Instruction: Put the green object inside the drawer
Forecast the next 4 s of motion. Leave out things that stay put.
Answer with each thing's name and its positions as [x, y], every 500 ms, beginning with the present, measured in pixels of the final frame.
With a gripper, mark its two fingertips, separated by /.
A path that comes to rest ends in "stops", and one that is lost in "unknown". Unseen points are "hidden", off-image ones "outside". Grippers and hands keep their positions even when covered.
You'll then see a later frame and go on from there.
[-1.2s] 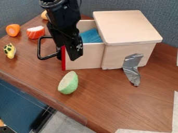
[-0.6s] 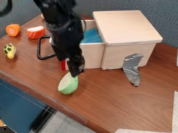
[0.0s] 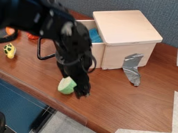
green toy cabbage half: [68, 83] [68, 82] [71, 79] [72, 74] [73, 60] [78, 33] [79, 20] [76, 22] [74, 28]
black robot gripper: [79, 97]/[65, 77] [80, 98]/[66, 80] [82, 89]/[68, 76] [83, 80]/[69, 68] [86, 64]/[68, 51] [92, 35]/[70, 25] [91, 22]/[71, 15] [87, 24]/[69, 17] [84, 29]/[67, 23]

